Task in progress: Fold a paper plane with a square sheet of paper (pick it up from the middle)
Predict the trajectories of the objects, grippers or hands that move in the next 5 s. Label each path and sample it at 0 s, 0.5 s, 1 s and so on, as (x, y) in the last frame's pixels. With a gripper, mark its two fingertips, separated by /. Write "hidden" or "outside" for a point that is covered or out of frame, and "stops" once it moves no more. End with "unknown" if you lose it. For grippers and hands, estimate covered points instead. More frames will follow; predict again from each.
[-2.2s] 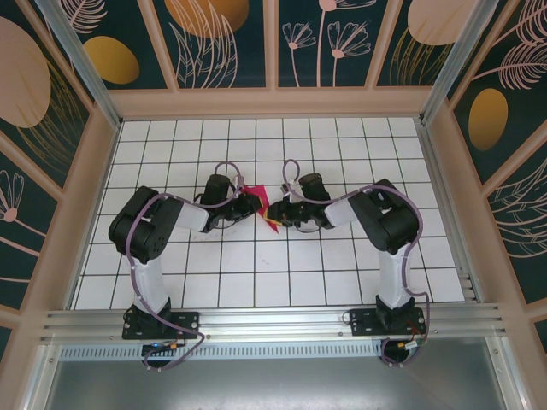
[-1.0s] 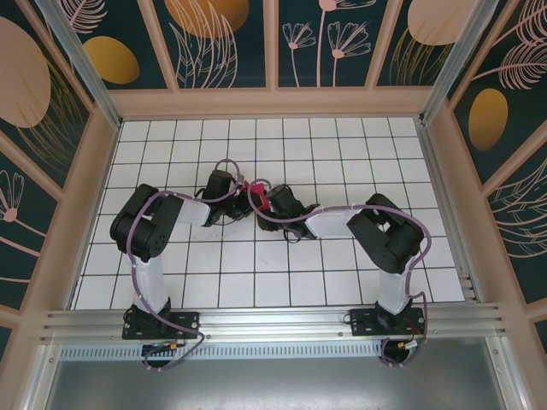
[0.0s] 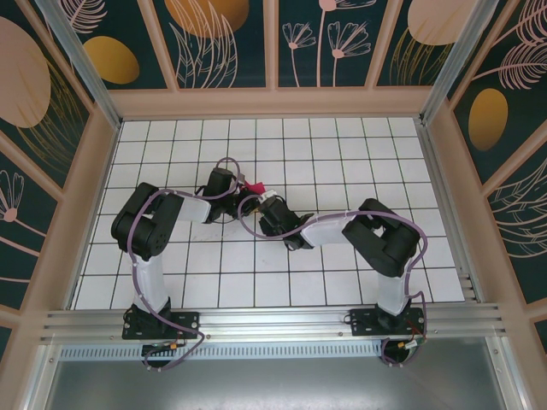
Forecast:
robot's right gripper: (268, 218)/(271, 217) (269, 217)/(269, 217) (272, 218)/(272, 218) (272, 220)/(272, 220) (270, 220)/(270, 220) (270, 220)/(271, 220) (269, 220)/(272, 221) (273, 223)/(274, 224) (272, 225)/(274, 226) (272, 227)/(275, 228) (270, 219)/(272, 220)

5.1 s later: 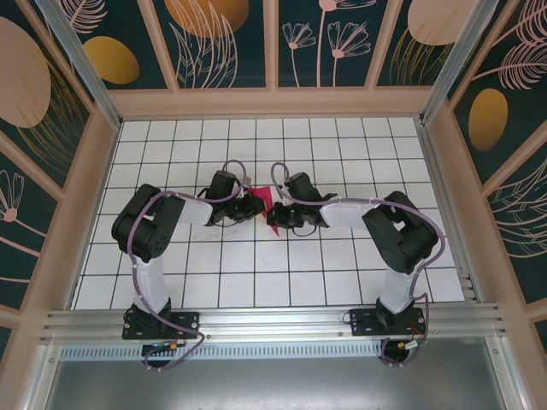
robot's left gripper: (264, 210)/(266, 208) (264, 210)/(266, 208) (264, 209)/(268, 207) (257, 204)/(262, 202) (259, 202)/(263, 201) (260, 201)/(263, 200) (259, 202)/(262, 202) (259, 202)/(262, 202) (259, 202)/(262, 202) (260, 202)/(263, 201) (256, 197)/(264, 195)
robot's right gripper: (268, 221)/(270, 221) (271, 224)/(272, 224) (272, 223)/(273, 223) (272, 224)/(272, 224) (272, 224)/(272, 224) (271, 224)/(272, 224) (272, 229)/(273, 229) (275, 234)/(276, 234) (275, 221)/(276, 221) (268, 221)/(269, 221) (272, 224)/(272, 224)

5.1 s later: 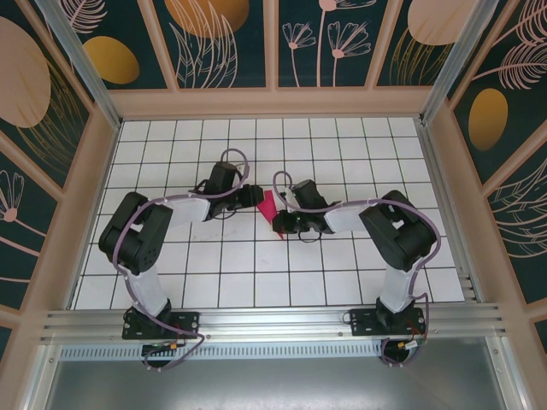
robot's left gripper: (255, 197)/(263, 195) (261, 208)/(265, 208) (261, 209)/(265, 209) (261, 208)/(265, 207) (253, 203)/(257, 203) (239, 194)/(244, 194) (260, 199)/(262, 199) (272, 220)/(272, 220) (270, 218)/(270, 218) (256, 206)/(257, 206) (239, 194)/(240, 193)

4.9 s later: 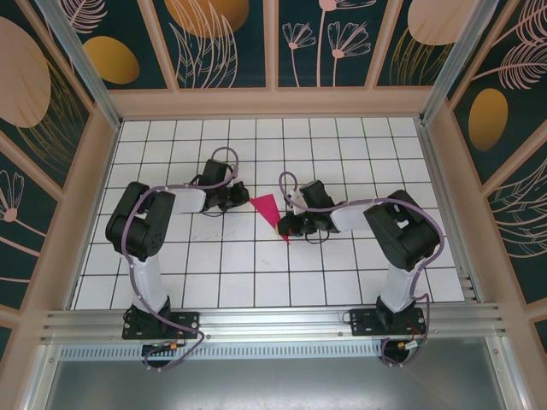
pink folded paper: (270, 213) (267, 212) (268, 212) (267, 212) (266, 213) (273, 209) (291, 199) (281, 214) stops
robot's left gripper: (246, 198)/(247, 197) (221, 183)/(230, 180) (238, 197)/(254, 193) (258, 208)/(275, 206) (257, 209)/(264, 208) (262, 198)/(263, 198) (279, 191)/(280, 191) (273, 207)/(273, 206) stops
robot's right gripper: (279, 231)/(279, 231) (267, 230)/(272, 231) (292, 199)/(307, 206) (301, 203)/(318, 211) (302, 205)/(319, 213) (307, 202)/(323, 211) (314, 190)/(327, 199) (290, 203)/(298, 206) (282, 210)/(290, 213) (275, 218)/(286, 221) (277, 222)/(289, 226)

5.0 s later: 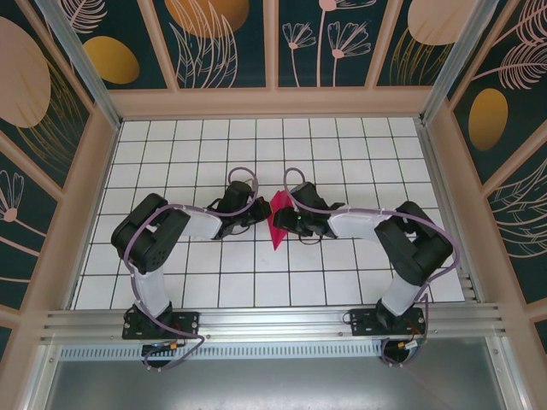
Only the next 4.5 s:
pink folded paper: (279, 217) (279, 217) (278, 216) (277, 215) (278, 216) (279, 217) (279, 215) (282, 212) (286, 206) (285, 205)
robot's left gripper: (269, 209)/(270, 209) (269, 209)/(270, 209) (269, 210)/(270, 210) (269, 210)/(270, 210) (269, 210)/(270, 210) (269, 210)/(270, 210) (269, 210)/(270, 210) (248, 197)/(261, 192) (224, 206)/(246, 196) (223, 207)/(247, 196)
robot's right gripper: (277, 222)/(289, 226) (278, 219)/(291, 222) (273, 218)/(288, 221) (273, 219)/(285, 221) (274, 217)/(287, 219) (274, 220)/(285, 222) (273, 225)/(280, 227) (284, 216)/(284, 216) (287, 211)/(291, 211) (287, 209)/(289, 209)

